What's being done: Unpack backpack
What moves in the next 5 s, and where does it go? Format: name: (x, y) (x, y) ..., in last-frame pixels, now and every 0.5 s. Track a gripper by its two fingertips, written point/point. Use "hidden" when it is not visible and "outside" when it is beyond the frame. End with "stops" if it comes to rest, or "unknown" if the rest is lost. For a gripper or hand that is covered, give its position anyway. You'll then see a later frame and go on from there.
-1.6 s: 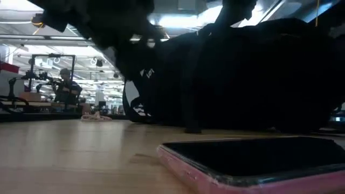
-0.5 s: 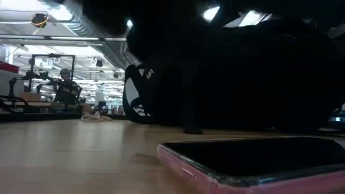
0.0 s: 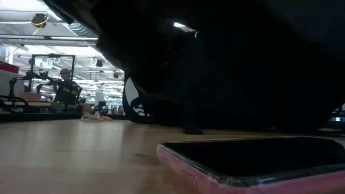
smartphone in pink case: (256, 163) (257, 166) (257, 168) (257, 165) (254, 149) (245, 141) (245, 140) (247, 141) (247, 140) (250, 140) (243, 56)
left gripper: (275, 121)/(237, 113) (287, 139)/(242, 123) (300, 157)/(246, 134) (296, 159)/(240, 138) (266, 152)/(225, 135) (237, 144)/(209, 133) (226, 151)/(205, 135) (221, 150)/(205, 136) (219, 150)/(206, 137) (221, 148)/(207, 135) (211, 49)/(198, 54)
right gripper: (215, 35)/(223, 38) (215, 35)/(223, 38) (215, 35)/(223, 38) (215, 35)/(223, 38) (216, 35)/(224, 38) (216, 35)/(224, 38) (216, 35)/(224, 38) (216, 35)/(224, 37) (216, 34)/(224, 36) (213, 27)/(224, 27) outside

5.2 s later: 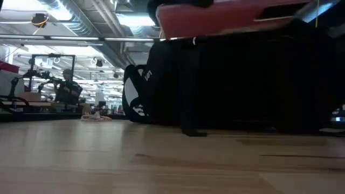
smartphone in pink case: (237, 15) (226, 18) (220, 18) (218, 15) (215, 12) (215, 10) (214, 6) (221, 8) (252, 11) (270, 18) (269, 23)
left gripper: (206, 5)/(193, 16) (202, 23)/(192, 25) (199, 28)/(191, 26) (197, 26)/(189, 22) (194, 23)/(187, 18) (194, 20)/(187, 14) (197, 14)/(188, 10) outside (195, 39)/(188, 37) (215, 53)/(204, 50) (226, 67)/(216, 64)
right gripper: outside outside outside outside (224, 3)/(243, 27) (222, 5)/(243, 28) (223, 3)/(245, 28) (227, 8)/(242, 21) (252, 13)/(260, 17) (270, 21)/(276, 23) (271, 26)/(277, 26)

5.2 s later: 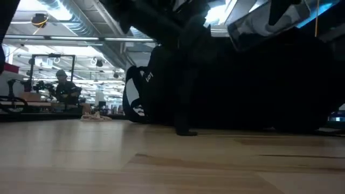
smartphone in pink case: (268, 23) (270, 28) (256, 38) (252, 40) (244, 47) (238, 47) (226, 54) (225, 56) (219, 61) (215, 63) (220, 67)
black backpack: (240, 82) (240, 83) (239, 86) (239, 87) (238, 89) (237, 88) (235, 88) (235, 89) (234, 92) stops
left gripper: (224, 70)/(216, 68) (223, 71)/(216, 69) (223, 73)/(216, 70) (223, 73)/(216, 71) (223, 74)/(216, 72) (221, 75)/(214, 73) (219, 80)/(212, 77) (220, 79)/(213, 76) (219, 78)/(212, 76) (219, 78)/(212, 75) (223, 75)/(215, 74)
right gripper: (271, 25)/(277, 25) (273, 31)/(278, 31) (265, 38)/(271, 37) (261, 39)/(267, 38) (256, 48)/(263, 47) (252, 48)/(258, 47) (234, 57)/(241, 56) (232, 58)/(240, 58) (231, 67)/(239, 67) (230, 70)/(237, 70) (234, 77)/(243, 77)

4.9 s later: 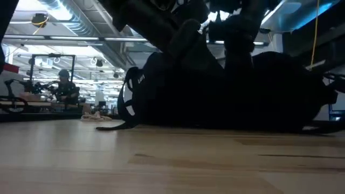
left gripper: (223, 75)/(215, 74) (223, 75)/(215, 74) (223, 74)/(215, 73) (223, 61)/(211, 65) (217, 55)/(205, 64) (214, 55)/(203, 65) (211, 59)/(200, 69) (210, 61)/(199, 71) stops
right gripper: (233, 77)/(242, 77) (237, 75)/(246, 75) (226, 60)/(232, 57) (230, 41)/(253, 34) (232, 40)/(271, 37) (222, 60)/(257, 56) (229, 71)/(253, 70) (243, 77)/(260, 76) (254, 81)/(267, 80) (258, 83)/(268, 82) (261, 79)/(270, 79)

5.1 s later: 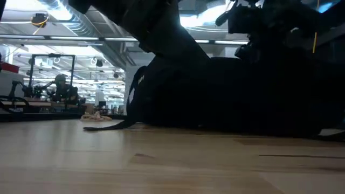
black backpack: (239, 93) (242, 92) (243, 92) (243, 91) (245, 87) (253, 68) (259, 70) (260, 75) (259, 72) stops
left gripper: (209, 63)/(199, 70) (211, 66)/(203, 71) (210, 67)/(202, 71) (207, 68)/(199, 72) (203, 63)/(195, 67) (195, 31)/(183, 43) (178, 50)/(170, 57) (128, 83)/(123, 79) (92, 114)/(85, 113) (96, 118)/(87, 115) (101, 122)/(88, 117)
right gripper: (261, 78)/(271, 78) (252, 51)/(258, 48) (236, 49)/(242, 47) (230, 56)/(237, 55) (230, 53)/(238, 53) (240, 8)/(248, 8) (239, 10)/(247, 10) (235, 21)/(242, 21) (228, 14)/(236, 15) stops

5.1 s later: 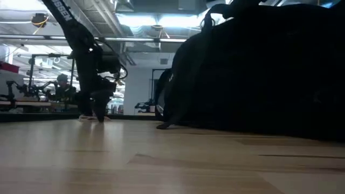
black backpack: (259, 71) (259, 71) (259, 71) (258, 70) (257, 68) (255, 65) (258, 76) stops
coiled pale pink cable: (95, 117) (94, 117) (90, 117) (102, 78) (128, 19) hidden hidden hidden hidden hidden hidden
left gripper: (102, 122)/(88, 117) (101, 122)/(92, 118) (99, 121)/(92, 117) (109, 73)/(102, 72) (145, 3)/(138, 4) (186, 2)/(179, 0) (189, 0)/(181, 0) (190, 2)/(182, 1) (191, 5)/(183, 2) (196, 8)/(184, 8) (210, 12)/(183, 27)
right gripper: (227, 13)/(235, 13) (227, 13)/(235, 13) (227, 13)/(235, 14) (224, 12)/(232, 13) (221, 7)/(229, 7) (224, 0)/(232, 0) outside outside outside outside outside

